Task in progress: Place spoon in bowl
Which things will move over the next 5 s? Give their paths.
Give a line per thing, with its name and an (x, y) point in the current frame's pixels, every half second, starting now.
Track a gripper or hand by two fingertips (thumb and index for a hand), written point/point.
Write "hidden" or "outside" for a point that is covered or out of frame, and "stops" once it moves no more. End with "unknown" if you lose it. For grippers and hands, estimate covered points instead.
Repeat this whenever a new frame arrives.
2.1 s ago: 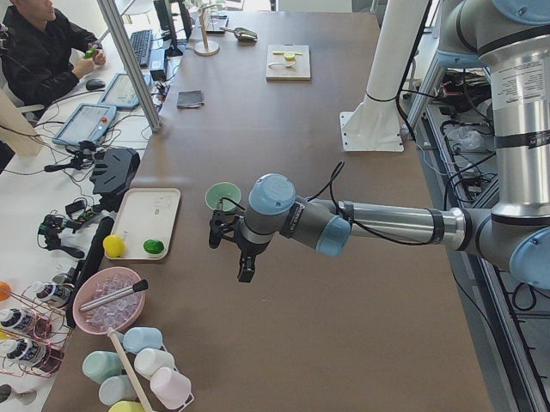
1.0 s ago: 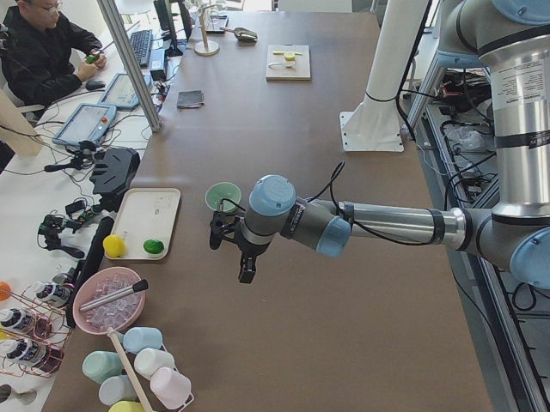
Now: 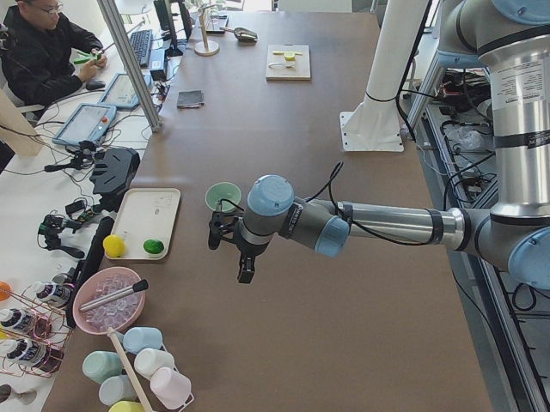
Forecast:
hand on the left: (93, 60)/(98, 66) (92, 57)/(97, 63) (92, 54)/(96, 59) (91, 52)/(95, 56) (91, 51)/(95, 55) stops
robot's left gripper: (241, 278)/(244, 247) (243, 281)/(246, 251) (243, 283)/(246, 252) (241, 281)/(244, 250) (222, 257)/(229, 228) (218, 231)/(227, 206) (213, 222)/(223, 201) (221, 217)/(231, 198) (223, 220)/(232, 204) (222, 210)/(222, 208) (214, 170)/(214, 170)
robot's right gripper: (277, 9)/(276, 3) (276, 9)/(275, 2) (276, 9)/(275, 3) (276, 9)/(275, 3) (274, 9)/(273, 3) (265, 6)/(263, 0) (260, 8)/(257, 3) (261, 15)/(257, 10) (262, 19)/(257, 14) (262, 22)/(257, 17) (263, 32)/(259, 27)

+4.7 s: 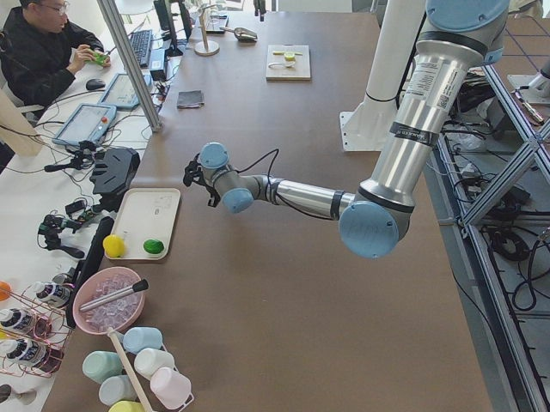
light green bowl: hidden hidden (234, 120) (254, 116) (262, 117) (264, 119) stops
white spoon: (281, 64) (281, 64) (281, 64) (281, 64) (281, 64) (281, 64) (281, 64) (281, 64) (280, 64) (275, 64) (270, 64)
hand on the left: (88, 47)/(94, 53) (88, 48)/(94, 54) (88, 48)/(94, 54) (88, 48)/(95, 54) (89, 50)/(95, 56) (89, 53)/(96, 59) (89, 57)/(97, 62) stops
robot's left gripper: (218, 200)/(219, 199) (217, 157)/(217, 156) (233, 135)/(233, 134) (256, 126)/(256, 126) (264, 130)/(264, 130) (259, 131)/(262, 119) (247, 129)/(252, 113) (244, 130)/(249, 113) (241, 132)/(246, 115) (223, 140)/(232, 123) (195, 172)/(209, 155)
robot's right gripper: (262, 23)/(257, 18) (264, 38)/(259, 33) (267, 50)/(264, 45) (270, 54)/(270, 48) (271, 58)/(272, 52) (274, 64)/(275, 57) (276, 66)/(277, 58) (277, 68)/(277, 61) (277, 68)/(277, 66) (275, 67)/(275, 66) (265, 67)/(265, 66)

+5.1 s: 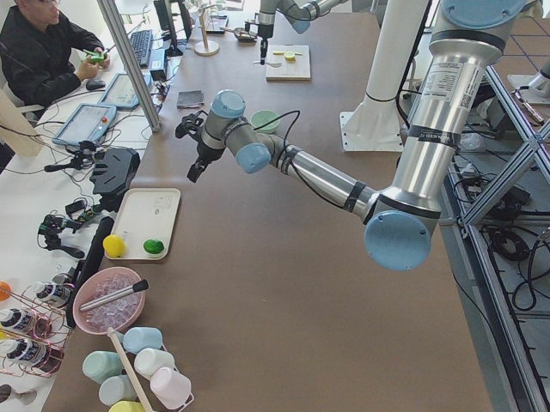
white spoon: (269, 64) (259, 76) (249, 87) (250, 98) (251, 108) (253, 114) (256, 119) (259, 123) stops
robot's left gripper: (193, 180)/(208, 162) (196, 217)/(211, 199) (205, 245)/(218, 225) (208, 259)/(221, 238) (206, 263)/(218, 241) (206, 262)/(218, 240) (206, 261)/(217, 239) (203, 257)/(216, 235) (202, 257)/(215, 235) (204, 260)/(217, 238) (214, 267)/(225, 244)
robot's right gripper: (263, 66)/(263, 65) (249, 68)/(248, 67) (241, 89)/(241, 87) (235, 103)/(235, 102) (242, 113)/(241, 111) (245, 115)/(245, 113) (245, 113)/(243, 105) (232, 74)/(232, 68) (234, 40)/(235, 35) (255, 19)/(255, 14) (270, 9)/(271, 2)

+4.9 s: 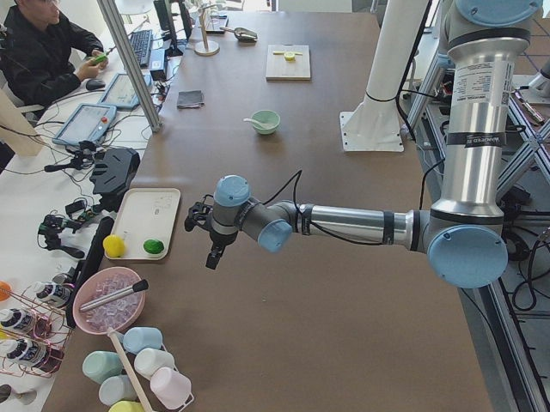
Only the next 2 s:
robot's left gripper: (212, 267)/(223, 244) (223, 281)/(231, 254) (225, 295)/(235, 266) (229, 302)/(238, 272) (229, 304)/(238, 273)
robot's right gripper: (269, 9)/(269, 2) (277, 10)/(278, 3) stops

